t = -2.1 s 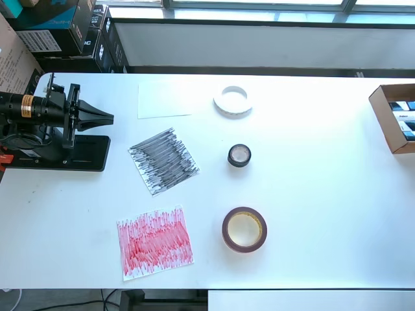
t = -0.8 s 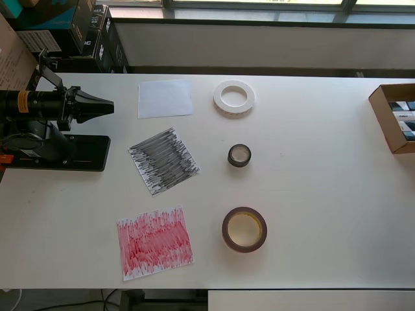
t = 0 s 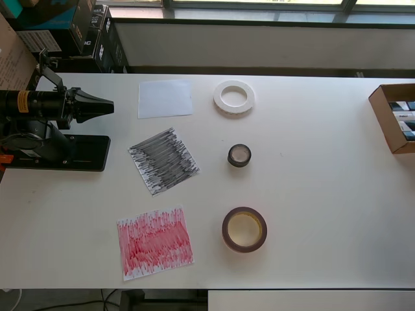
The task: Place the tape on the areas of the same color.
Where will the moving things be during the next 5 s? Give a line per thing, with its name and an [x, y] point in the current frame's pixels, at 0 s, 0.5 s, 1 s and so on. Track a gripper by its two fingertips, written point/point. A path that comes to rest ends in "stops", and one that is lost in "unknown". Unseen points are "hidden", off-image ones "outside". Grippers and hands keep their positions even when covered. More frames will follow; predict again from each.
robot's right gripper: [113, 107]/[113, 107] [113, 107]/[113, 107] [113, 107]/[113, 107] [110, 100]/[110, 100] [99, 78]/[99, 79] [103, 3]/[103, 3] outside [225, 14]/[225, 14] [232, 33]/[232, 33] [235, 52]/[235, 52] [221, 75]/[221, 75]

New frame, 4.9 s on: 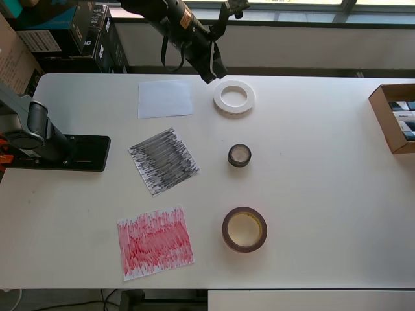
robot's right gripper: [223, 71]/[223, 72] [220, 79]/[220, 79] [224, 88]/[224, 88] [230, 100]/[230, 100] [227, 104]/[227, 106] [237, 99]/[237, 101] [231, 95]/[231, 97] [223, 97]/[223, 99] [231, 98]/[231, 100] [229, 99]/[228, 105] [228, 100]/[227, 108]

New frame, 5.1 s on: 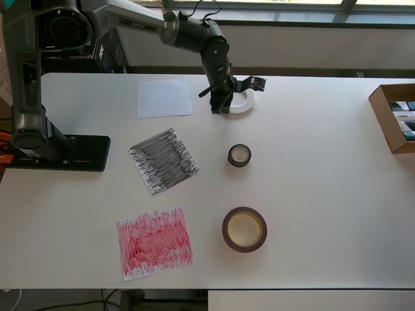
white tape roll: [234, 97] [234, 97] [234, 97] [234, 97] [232, 96] [231, 94] [229, 102] [226, 112] stops
robot's right gripper: [228, 100]/[227, 108] [228, 103]/[227, 111] [229, 106]/[227, 114] [227, 102]/[226, 110] [227, 104]/[227, 109] [229, 108]/[228, 113] [230, 103]/[229, 107] [226, 96]/[226, 96] [227, 100]/[227, 104] [231, 113]/[230, 120] [226, 118]/[225, 125]

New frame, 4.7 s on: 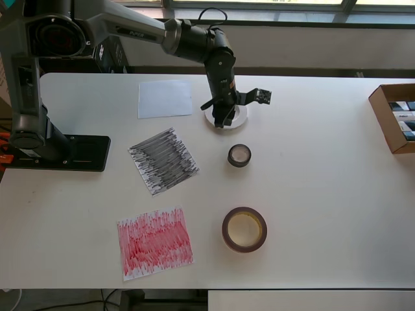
white tape roll: [226, 112] [226, 112] [226, 112] [226, 112] [226, 112] [226, 112] [226, 112] [225, 113] [224, 114] [213, 91] [183, 79]
robot's right gripper: [229, 113]/[228, 121] [223, 124]/[222, 131] [224, 120]/[224, 128] [223, 120]/[222, 127] [223, 120]/[222, 127] [224, 118]/[224, 125] [223, 117]/[223, 125] [222, 124]/[222, 131] [222, 124]/[222, 129] [213, 103]/[213, 108] [177, 83]/[179, 88]

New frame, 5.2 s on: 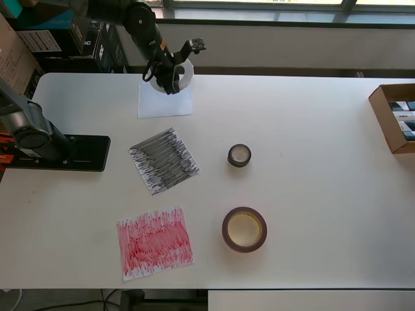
white tape roll: [171, 75] [168, 85] [164, 93] [165, 94] [166, 92] [165, 92] [163, 95] stops
robot's right gripper: [174, 84]/[175, 89] [173, 96]/[175, 100] [167, 101]/[169, 105] [167, 101]/[168, 105] [168, 100]/[170, 104] [166, 101]/[168, 106] [169, 99]/[172, 106] [190, 87]/[193, 94] [228, 120]/[228, 129] [235, 167]/[233, 177] [234, 163]/[233, 173]

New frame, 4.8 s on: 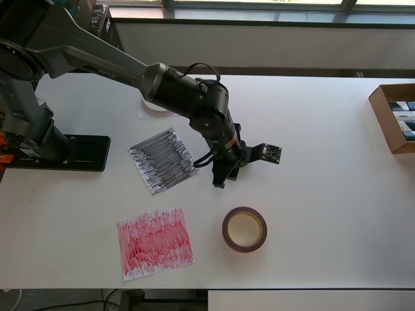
small black tape roll: [239, 155] hidden hidden hidden hidden hidden [238, 154] [235, 150] [232, 146] [216, 138] [186, 141]
robot's right gripper: [235, 165]/[234, 175] [236, 163]/[235, 173] [246, 157]/[245, 166] [244, 153]/[243, 162] [241, 156]/[240, 166] [240, 158]/[239, 167] [239, 162]/[238, 171] [238, 165]/[238, 168] [241, 162]/[241, 164] [215, 141]/[215, 144] [186, 144]/[186, 146]

